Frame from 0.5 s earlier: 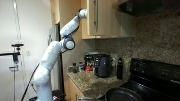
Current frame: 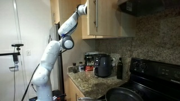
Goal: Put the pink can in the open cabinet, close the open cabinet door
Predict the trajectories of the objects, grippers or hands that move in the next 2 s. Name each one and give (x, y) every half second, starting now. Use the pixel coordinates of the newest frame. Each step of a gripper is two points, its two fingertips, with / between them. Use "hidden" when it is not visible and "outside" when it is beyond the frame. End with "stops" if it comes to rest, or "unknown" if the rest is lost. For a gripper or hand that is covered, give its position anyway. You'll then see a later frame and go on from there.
gripper: (101, 29)/(99, 26) (102, 29)/(101, 28) (102, 32)/(101, 31) (102, 34)/(101, 32) (104, 31)/(103, 29)

